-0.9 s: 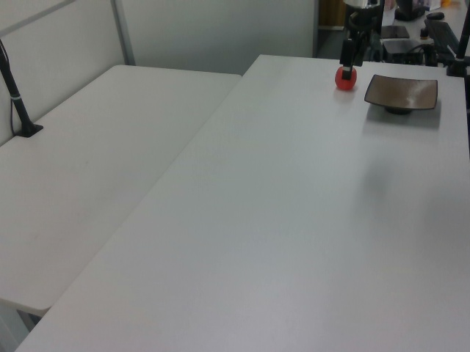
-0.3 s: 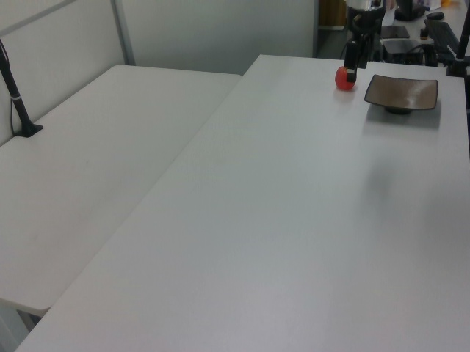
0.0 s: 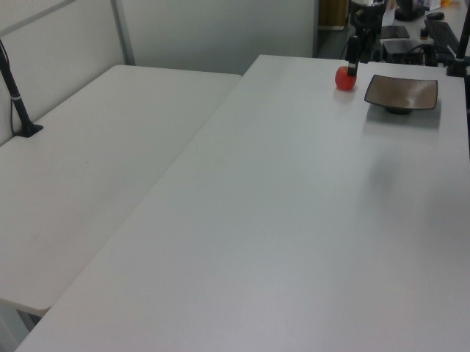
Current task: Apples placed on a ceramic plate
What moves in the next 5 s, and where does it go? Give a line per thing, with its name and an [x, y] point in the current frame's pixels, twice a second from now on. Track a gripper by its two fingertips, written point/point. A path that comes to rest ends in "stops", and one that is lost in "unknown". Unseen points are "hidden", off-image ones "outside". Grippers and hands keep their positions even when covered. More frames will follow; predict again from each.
red apple: [346, 78] [346, 78] [346, 78] [346, 78] [346, 78] [346, 78] [346, 77] [346, 69] [355, 59] [382, 65] [396, 83]
gripper: [364, 63]/[353, 76] [369, 46]/[352, 55] [364, 51]/[343, 57] [366, 57]/[344, 62] [365, 63]/[343, 68] [360, 69]/[339, 74] [355, 73]/[340, 77] [354, 67]/[339, 71] [363, 54]/[348, 59] [388, 58]/[376, 65] [400, 77]/[390, 87]

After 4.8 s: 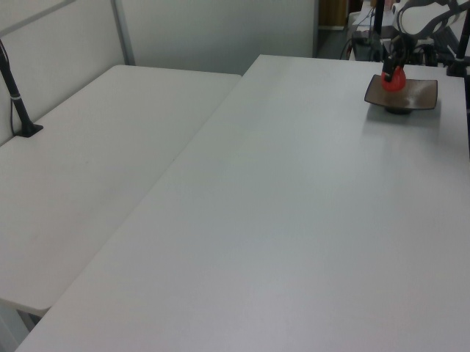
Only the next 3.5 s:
red apple: [394, 78] [400, 91] stops
gripper: [398, 70]/[388, 79] [401, 78]/[389, 91] [400, 71]/[387, 85] [390, 50]/[376, 62] [384, 46]/[371, 57] [370, 60]/[360, 70] [359, 74]/[348, 86] [360, 71]/[349, 85]

